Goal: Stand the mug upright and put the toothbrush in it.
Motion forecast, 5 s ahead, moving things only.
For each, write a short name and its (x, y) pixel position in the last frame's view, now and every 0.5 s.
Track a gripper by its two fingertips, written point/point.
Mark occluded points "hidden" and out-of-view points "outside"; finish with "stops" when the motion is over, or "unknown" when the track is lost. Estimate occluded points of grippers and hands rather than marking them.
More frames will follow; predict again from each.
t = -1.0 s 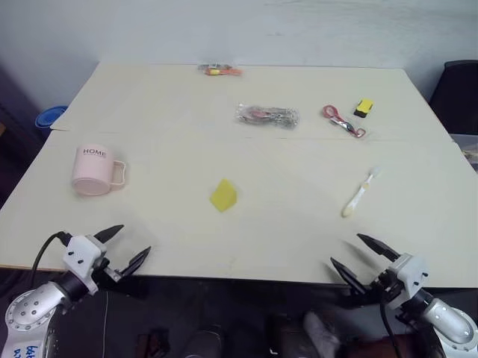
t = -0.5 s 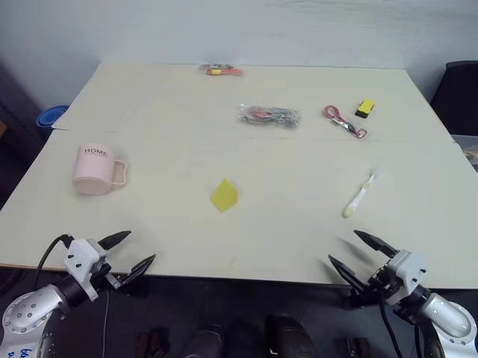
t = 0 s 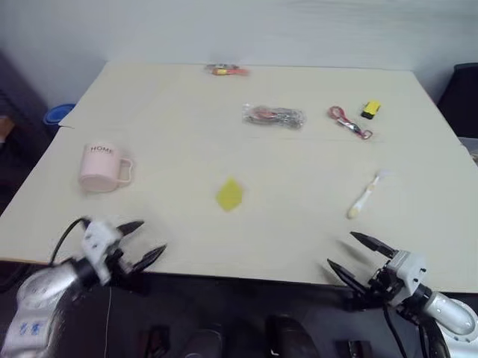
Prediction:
yellow sponge: (229, 195) (223, 194) (137, 199) (26, 222) (36, 233) (45, 247) (65, 259) (154, 276) (208, 286) stops
pink mug: (102, 168) (95, 169) (84, 173) (102, 164) (91, 169) (91, 168) (92, 168) (91, 168) (103, 166) (184, 159) (278, 183)
white and yellow toothbrush: (365, 195) (360, 193) (352, 189) (367, 197) (358, 192) (358, 193) (360, 193) (359, 192) (358, 190) (367, 192) (356, 189)
left gripper: (144, 222)/(167, 245) (219, 184)/(240, 203) (125, 194)/(155, 195) (15, 217)/(46, 216) (22, 206)/(61, 206) (106, 202)/(143, 214) (107, 161)/(152, 167) (110, 163)/(138, 166) (126, 159)/(135, 161) (205, 149)/(209, 151) (283, 197)/(289, 204)
right gripper: (350, 232)/(326, 259) (325, 218)/(305, 254) (300, 214)/(286, 256) (282, 209)/(272, 250) (309, 214)/(295, 251) (331, 221)/(314, 257) (326, 219)/(309, 254) (321, 215)/(303, 248) (324, 211)/(303, 243) (351, 212)/(324, 241) (392, 217)/(358, 242)

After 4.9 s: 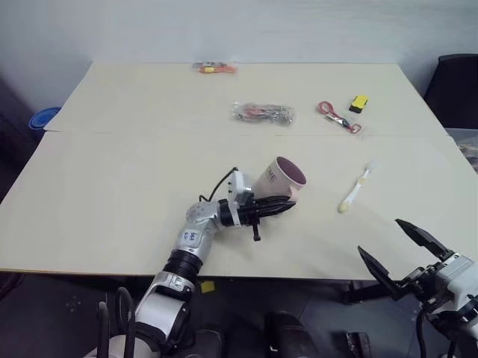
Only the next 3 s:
pink mug: (279, 183) (273, 182) (268, 181) (264, 180) (259, 180) (254, 180) (251, 180)
white and yellow toothbrush: (356, 189) (357, 189) (359, 190) (360, 190) (317, 174) (274, 157) (264, 163)
left gripper: (291, 197)/(297, 202) (252, 196)/(259, 211) (212, 195)/(222, 220) (187, 192)/(198, 227) (182, 182)/(198, 214) (178, 172)/(198, 201) (174, 166)/(196, 194)
right gripper: (394, 219)/(358, 246) (382, 209)/(357, 227) (369, 199)/(356, 209) (356, 188)/(353, 192) (317, 162)/(310, 170) (278, 136)/(266, 148) (252, 125)/(237, 147)

